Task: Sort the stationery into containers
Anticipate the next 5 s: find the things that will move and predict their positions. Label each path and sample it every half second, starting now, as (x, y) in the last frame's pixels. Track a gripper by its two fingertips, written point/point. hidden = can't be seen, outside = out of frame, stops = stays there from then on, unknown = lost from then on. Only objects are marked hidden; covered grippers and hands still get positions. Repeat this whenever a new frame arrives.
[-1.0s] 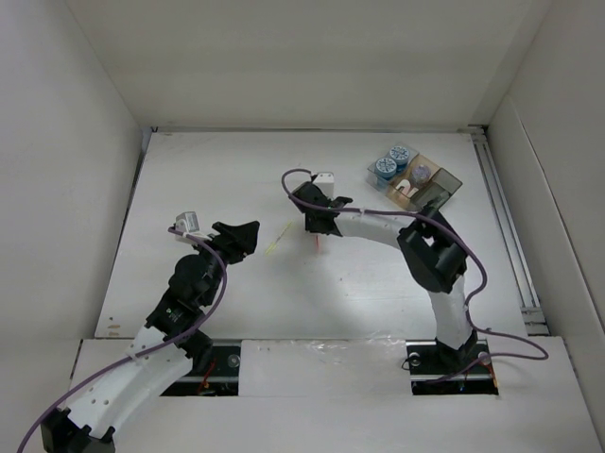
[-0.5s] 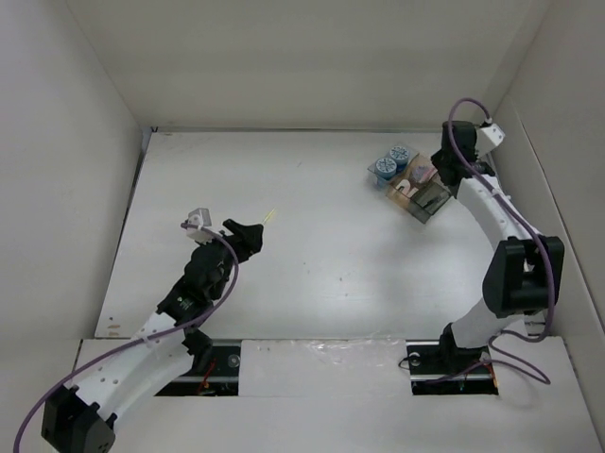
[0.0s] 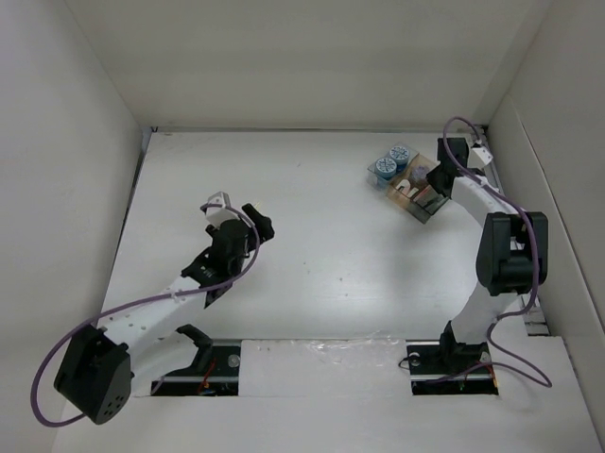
yellow highlighter pen: (251, 219) hidden hidden hidden (236, 210) (242, 205) (255, 195) (302, 204) (330, 223) (345, 221) (390, 192)
robot's left gripper: (244, 230)/(268, 218) (238, 211)/(266, 196) (241, 190)/(269, 183) (215, 194)/(242, 193) (225, 204)/(243, 206) (233, 208)/(237, 209) (258, 190)/(261, 191) (305, 213)/(308, 213) (331, 221)/(332, 221) (333, 227)/(334, 227) (319, 216)/(330, 224)
robot's right gripper: (436, 182)/(436, 183) (434, 176)/(447, 195) (410, 174)/(418, 184) (390, 200)/(394, 204) (379, 204)/(384, 207) (379, 203)/(384, 207) (365, 204)/(381, 213) (340, 214)/(358, 219) (331, 217)/(346, 221) (332, 213)/(333, 213) (399, 173)/(400, 174)

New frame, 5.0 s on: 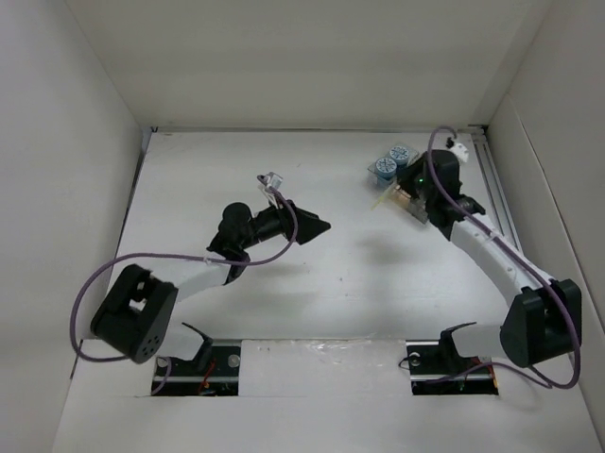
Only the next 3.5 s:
yellow highlighter pen: (391, 191) (431, 193) (435, 197) (431, 196) (430, 193) hidden (430, 193) (430, 193)
robot's left gripper: (319, 216)/(330, 224) (301, 209)/(322, 217) (297, 210)/(320, 217) (295, 211)/(318, 217) (281, 214)/(307, 221) (273, 212)/(300, 214) (275, 215)/(302, 215) (277, 217)/(304, 218)
robot's right gripper: (399, 173)/(401, 174) (469, 180)/(470, 182) (455, 182)/(457, 184) (442, 174)/(455, 195) (430, 153)/(446, 178) (362, 209)/(386, 223) (373, 220)/(373, 220) (367, 218)/(381, 225)

